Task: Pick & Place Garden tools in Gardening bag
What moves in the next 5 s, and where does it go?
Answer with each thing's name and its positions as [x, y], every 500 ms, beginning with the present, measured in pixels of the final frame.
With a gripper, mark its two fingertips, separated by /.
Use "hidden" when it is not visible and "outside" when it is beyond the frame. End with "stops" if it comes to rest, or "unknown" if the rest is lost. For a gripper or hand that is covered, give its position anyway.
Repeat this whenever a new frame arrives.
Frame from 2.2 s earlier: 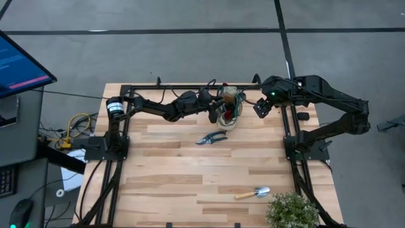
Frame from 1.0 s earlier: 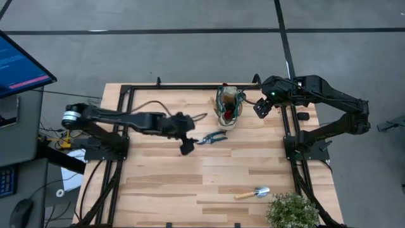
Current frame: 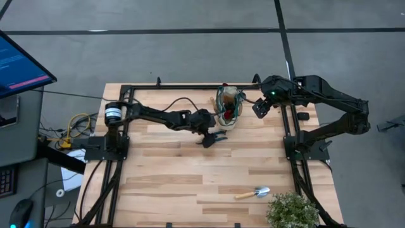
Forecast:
teal pruning shears: [213, 137] [213, 137] [210, 137] [208, 138] [212, 132] [210, 128] [204, 126] [198, 124] [197, 123] [201, 124] [203, 125]
robot's left gripper: [219, 126]/[222, 137] [220, 126]/[223, 136] [220, 130]/[221, 136] [219, 134]/[219, 135] [218, 126]/[218, 128] [212, 119]/[213, 121] [195, 103]/[194, 105] [177, 108]/[175, 111] [179, 111]/[177, 113] [187, 114]/[185, 116] [187, 114]/[184, 116]
robot's right gripper: [256, 103]/[264, 96] [256, 103]/[264, 96] [256, 103]/[264, 96] [256, 103]/[264, 96] [255, 102]/[263, 95] [250, 103]/[257, 96] [235, 109]/[238, 98] [219, 110]/[219, 95] [211, 119]/[209, 103] [212, 121]/[209, 105] [204, 123]/[201, 108]

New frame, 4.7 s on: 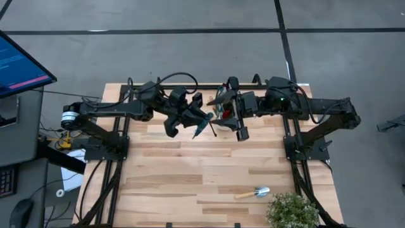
teal pruning shears: [203, 125] [203, 125] [205, 124] [214, 119] [223, 110] [223, 112] stops
robot's left gripper: [188, 114]/[186, 116] [187, 114]/[184, 116] [188, 112]/[185, 115] [192, 106]/[181, 117] [177, 87]/[172, 95] [162, 82]/[160, 85] [161, 83]/[161, 84] stops
robot's right gripper: [211, 121]/[208, 105] [204, 120]/[202, 109] [205, 115]/[204, 112] [214, 113]/[213, 110] [232, 96]/[234, 94] [223, 115]/[224, 113] [223, 108]/[224, 106] [220, 106]/[221, 104] [217, 109]/[219, 107] [222, 112]/[223, 110] [224, 110]/[226, 109]

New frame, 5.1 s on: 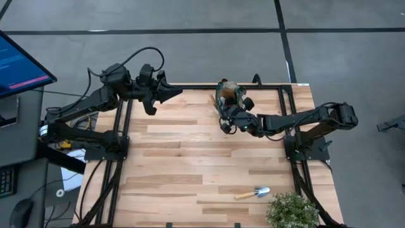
robot's left gripper: [163, 86]/[163, 86] [163, 86]/[163, 86] [163, 86]/[163, 86] [164, 86]/[163, 86] [164, 86]/[164, 86] [164, 87]/[164, 87] [163, 92]/[163, 92] [162, 93]/[162, 93] [162, 94]/[162, 94] [162, 94]/[162, 94] [160, 99]/[160, 99]
robot's right gripper: [224, 108]/[226, 107] [228, 107]/[230, 106] [226, 109]/[228, 107] [226, 112]/[231, 106] [238, 142]/[240, 133] [251, 193]/[250, 183] [246, 206]/[246, 195] [246, 208]/[247, 196] [250, 185]/[257, 176] [248, 184]/[258, 179] [250, 185]/[257, 181]

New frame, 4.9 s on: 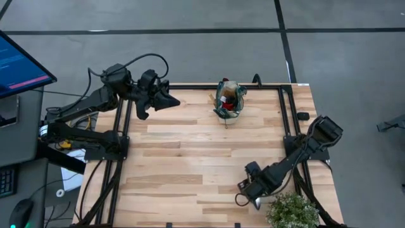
wooden-handled metal trowel: [255, 195] [259, 193] [251, 168] [256, 130] [254, 104] [240, 88] [242, 91] [246, 92] [244, 94] [241, 96] [238, 100]
robot's right gripper: [248, 185]/[257, 181] [253, 182]/[256, 181] [243, 163]/[245, 162] [247, 120]/[249, 120] [261, 94]/[264, 94] [237, 84]/[238, 82] [241, 86]/[242, 84] [246, 87]/[248, 86] [245, 90]/[246, 89] [240, 92]/[241, 91] [236, 98]/[237, 97]

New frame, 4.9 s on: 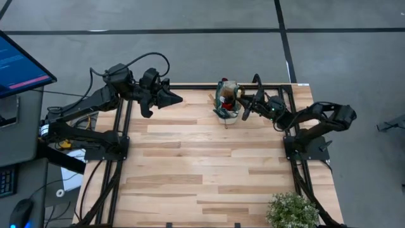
robot's left gripper: [163, 96]/[163, 96] [164, 94]/[164, 95] [164, 93]/[164, 93] [164, 88]/[164, 88] [161, 78]/[161, 78] [158, 78]/[158, 78] [148, 93]/[148, 93] [139, 98]/[139, 98] [143, 101]/[143, 101] [150, 105]/[150, 105] [158, 113]/[158, 113]
robot's right gripper: [236, 97]/[238, 96] [235, 100]/[236, 98] [236, 100]/[240, 95] [245, 96]/[249, 91] [265, 95]/[267, 89] [263, 107]/[263, 107] [261, 110]/[261, 110] [260, 110]/[260, 110] [266, 110]/[266, 110] [262, 115]/[262, 115] [257, 118]/[257, 118]

